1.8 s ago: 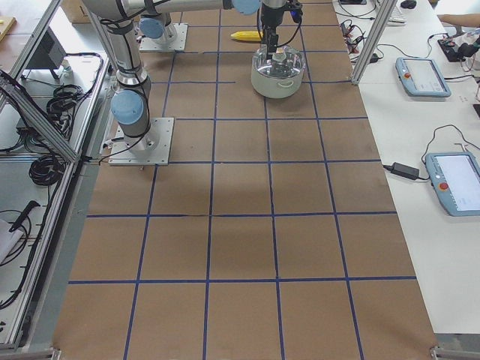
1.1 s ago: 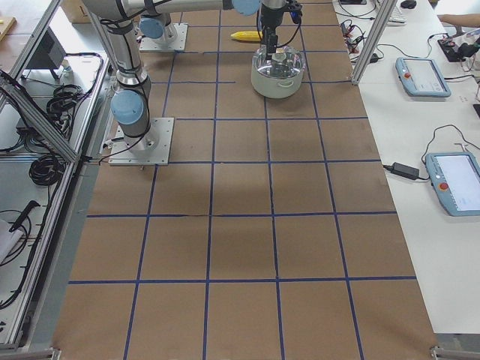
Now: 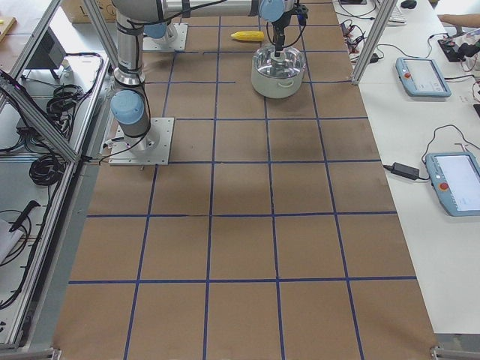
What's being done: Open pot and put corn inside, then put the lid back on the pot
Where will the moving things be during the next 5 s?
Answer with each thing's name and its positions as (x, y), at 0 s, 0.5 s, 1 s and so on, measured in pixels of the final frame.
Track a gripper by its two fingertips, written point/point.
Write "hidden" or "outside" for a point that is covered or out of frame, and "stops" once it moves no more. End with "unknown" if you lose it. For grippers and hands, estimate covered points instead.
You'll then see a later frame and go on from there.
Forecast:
glass pot lid: (279, 61) (279, 61) (279, 61) (279, 60) (280, 54) (285, 58) (293, 81) (293, 103) (293, 114) stops
yellow corn cob: (247, 36) (247, 36) (247, 36) (247, 36) (247, 36) (248, 34) (251, 27) (255, 13) (261, 18) (268, 37) hidden
robot's left gripper: (263, 9)/(262, 18) (259, 19)/(257, 28) (259, 24)/(256, 33) (259, 29)/(256, 38) (259, 30)/(255, 38) (257, 35)/(255, 38) (260, 24)/(259, 25) (264, 4)/(264, 5) (274, 16)/(274, 18) (282, 32)/(283, 34) (289, 42)/(290, 43)
robot's right gripper: (275, 43)/(277, 56) (276, 45)/(277, 57) (276, 46)/(277, 59) (277, 49)/(278, 60) (278, 49)/(279, 55) (283, 44)/(284, 50) (292, 72)/(294, 80) (293, 99)/(295, 108) (291, 105)/(293, 113) (292, 104)/(294, 112) (295, 103)/(297, 112)

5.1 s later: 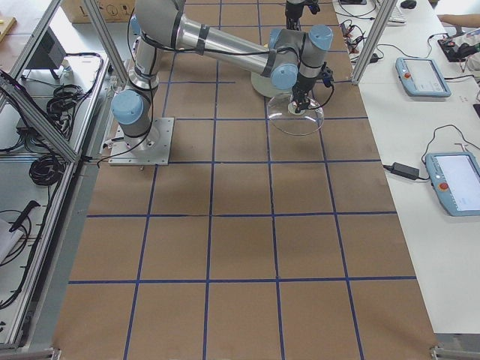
glass pot lid: (295, 114) (295, 114) (295, 114) (295, 108) (293, 83) (290, 60) (287, 59) (283, 58) stops
robot's left gripper: (291, 44)/(291, 45) (295, 55)/(296, 56) (292, 51)/(296, 59) (289, 41)/(293, 51) (289, 15)/(291, 24) outside/(271, 6) outside stops
robot's right gripper: (295, 104)/(298, 112) (294, 104)/(297, 112) (294, 104)/(297, 112) (296, 102)/(300, 110) (300, 81)/(304, 89) (285, 50)/(287, 57) (278, 46)/(279, 53) (279, 47)/(280, 54) stops

